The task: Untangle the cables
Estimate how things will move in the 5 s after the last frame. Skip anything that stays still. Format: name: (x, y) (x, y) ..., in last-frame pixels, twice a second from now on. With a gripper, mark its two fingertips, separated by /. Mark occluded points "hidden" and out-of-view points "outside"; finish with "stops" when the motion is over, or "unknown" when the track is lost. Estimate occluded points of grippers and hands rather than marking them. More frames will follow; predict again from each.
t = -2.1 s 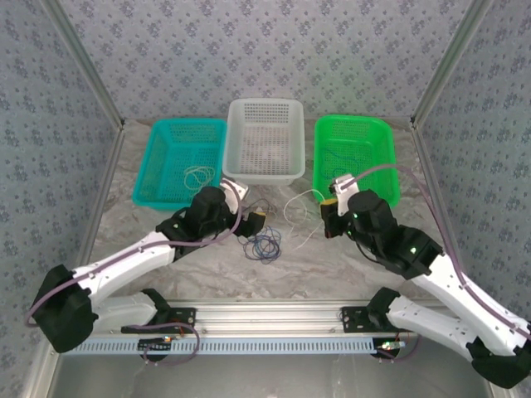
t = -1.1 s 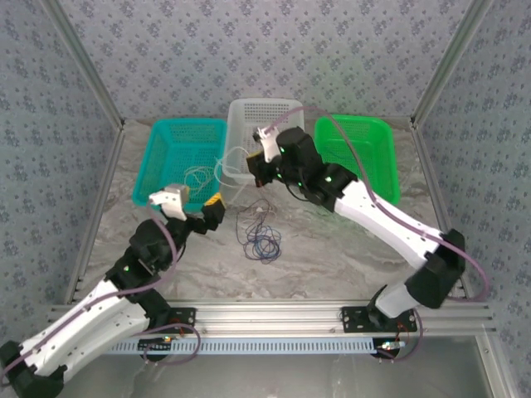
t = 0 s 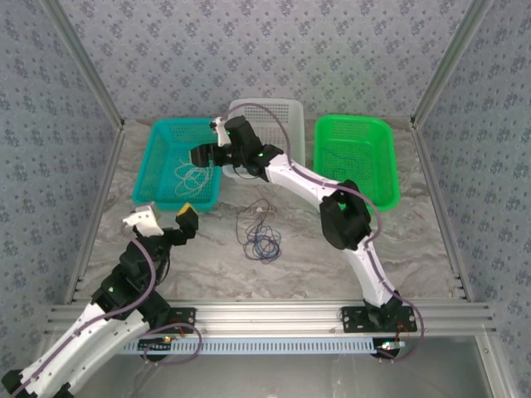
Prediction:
purple cable: (262, 242) (262, 242) (262, 242) (262, 242) (261, 240) (265, 231) (269, 221) (270, 224) (270, 221) (270, 219) (270, 215)
purple cable: (265, 246) (265, 246) (265, 246) (265, 246) (264, 244) (266, 239) (271, 233) (271, 240) (270, 239) stops
blue cable: (266, 246) (266, 246) (266, 246) (266, 246) (265, 245) (268, 241) (272, 236) (272, 244) (271, 243) stops
robot's left gripper: (159, 210)/(189, 205) (176, 208)/(206, 205) (189, 209)/(216, 206) (191, 207)/(219, 204) (191, 206)/(219, 205) (204, 205)/(231, 206) (247, 203)/(268, 215) (260, 201)/(277, 215) (275, 208)/(282, 218) (280, 209)/(280, 209) (271, 196)/(271, 196)
robot's right gripper: (192, 155)/(210, 152) (257, 205)/(271, 196) (282, 242)/(296, 226) (273, 239)/(283, 227) (273, 230)/(274, 230) (280, 205)/(280, 204) (287, 192)/(288, 192) (283, 203)/(284, 203) (280, 205)/(281, 205) (277, 213)/(295, 194) (291, 223)/(314, 210)

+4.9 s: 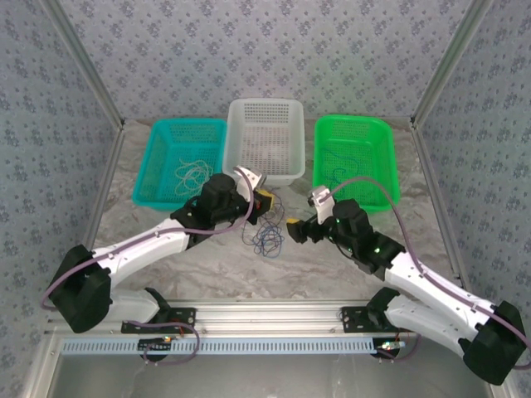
purple cable: (270, 216) (270, 210) (269, 206) (265, 198) (262, 190) (263, 196) (265, 207) (261, 208) (254, 207) (252, 200) (251, 192)
blue cable: (270, 241) (269, 236) (269, 232) (269, 227) (272, 228) (275, 233) (276, 236) (277, 238) (279, 241) (280, 244) (280, 247)
robot's left gripper: (273, 197)/(273, 197) (273, 193)/(273, 193) (272, 189)/(272, 189) (264, 170)/(264, 170) (261, 167)/(261, 167) (265, 173)/(265, 173) (266, 189)/(266, 189) (270, 193)/(270, 193) (255, 187)/(255, 187) (241, 170)/(241, 170) (246, 170)/(246, 170)
robot's right gripper: (289, 219)/(312, 204) (274, 240)/(296, 225) (269, 234)/(280, 227) (276, 238)/(281, 235) (278, 237)/(299, 227) (289, 226)/(312, 213) (275, 230)/(294, 210) (259, 222)/(276, 200) (269, 216)/(270, 215) (280, 236)/(284, 233) (269, 229)/(289, 212)

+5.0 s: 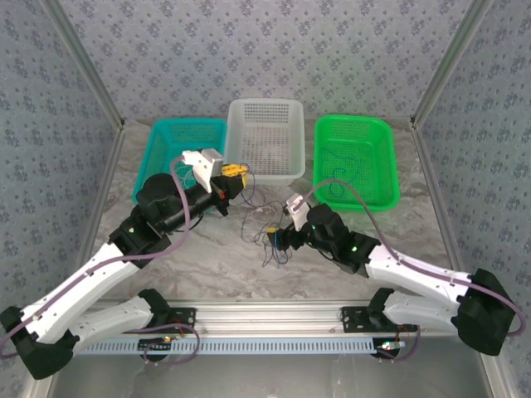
purple cable: (251, 192) (253, 191) (254, 190) (254, 188) (250, 187) (250, 186) (251, 186) (256, 186) (259, 184) (262, 182) (277, 190)
robot's right gripper: (269, 229)/(289, 212) (263, 220)/(284, 201) (255, 212)/(276, 192) (255, 206)/(265, 195) (268, 224)/(284, 208) (294, 226)/(320, 209) (305, 229)/(333, 213) (265, 217)/(288, 198) (254, 197)/(272, 182) (264, 193)/(265, 192) (284, 203)/(284, 202)

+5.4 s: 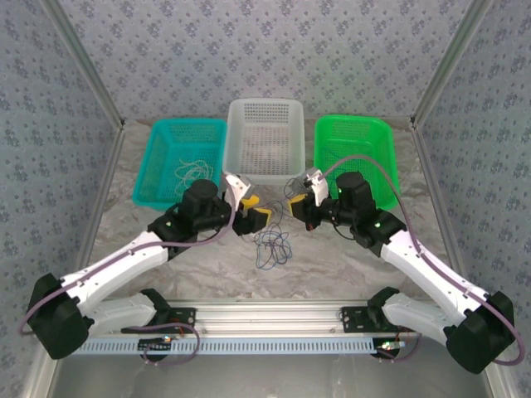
purple cable: (290, 197) (289, 197) (281, 213) (282, 215) (282, 217) (281, 220) (282, 221) (279, 224) (276, 208) (279, 152) (273, 152)
robot's left gripper: (259, 201)/(270, 213) (269, 206)/(278, 220) (275, 205)/(275, 205) (274, 201)/(274, 201) (279, 200)/(279, 200) (280, 202)/(280, 202) (277, 202)/(277, 202) (278, 204)/(278, 204) (274, 189)/(274, 189) (271, 131)/(271, 131) (257, 93)/(257, 93)
robot's right gripper: (288, 204)/(289, 204) (286, 208)/(286, 207) (293, 213)/(305, 205) (303, 215)/(322, 208) (300, 202)/(321, 193) (284, 201)/(304, 187) (286, 198)/(303, 183) (279, 201)/(292, 187) (290, 201)/(307, 186) (298, 199)/(317, 186) (304, 204)/(323, 192)

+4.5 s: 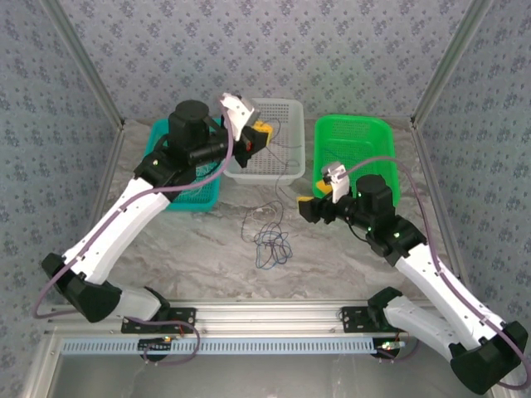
purple cable: (279, 152) (273, 152) (267, 152) (261, 153) stops
purple cable: (273, 240) (273, 240) (273, 240) (273, 240) (273, 240) (273, 240) (273, 240) (275, 234) (280, 224) (284, 213) (282, 212)
blue cable: (273, 250) (273, 250) (273, 250) (273, 250) (273, 250) (273, 250) (273, 250) (276, 244) (282, 233) (287, 221) (285, 221)
robot's left gripper: (271, 131)/(271, 131) (257, 93)/(257, 93) (256, 128)/(261, 129) (238, 135)/(262, 137) (224, 175)/(250, 180) (222, 189)/(248, 194) (222, 190)/(248, 195) (221, 190)/(247, 195) (223, 191)/(249, 197) (253, 190)/(273, 206) (266, 192)/(281, 211)
robot's right gripper: (298, 199)/(317, 186) (304, 204)/(323, 192) (303, 211)/(321, 203) (295, 221)/(312, 214) (277, 238)/(291, 234) (275, 236)/(289, 235) (279, 241)/(293, 240) (282, 237)/(285, 237) (292, 210)/(293, 210) (292, 198)/(292, 198) (289, 201)/(289, 200)

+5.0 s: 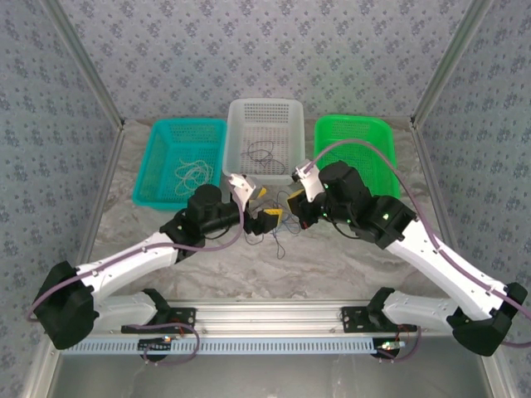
purple cable: (282, 212) (278, 212) (281, 189) (280, 189) (280, 190) (280, 187) (278, 184) (274, 169) (271, 161) stops
blue cable: (285, 221) (280, 226) (278, 214) (276, 216) (276, 227) (276, 227) (281, 229) (282, 223) (282, 219) (282, 218) (281, 212)
robot's left gripper: (266, 192)/(281, 211) (278, 200)/(280, 203) (279, 182)/(279, 182) (276, 184)/(276, 184) (277, 184)/(277, 184) (280, 184)/(280, 184) (281, 181)/(281, 181) (266, 142)/(266, 142) (248, 125)/(248, 125) (254, 124)/(254, 124) (256, 128)/(256, 128)
robot's right gripper: (289, 201)/(289, 200) (286, 205)/(286, 204) (295, 209)/(323, 197) (286, 208)/(314, 200) (287, 206)/(314, 199) (285, 199)/(312, 194) (279, 201)/(305, 198) (283, 225)/(308, 223) (295, 230)/(320, 229) (284, 227)/(311, 221) (281, 215)/(289, 212)

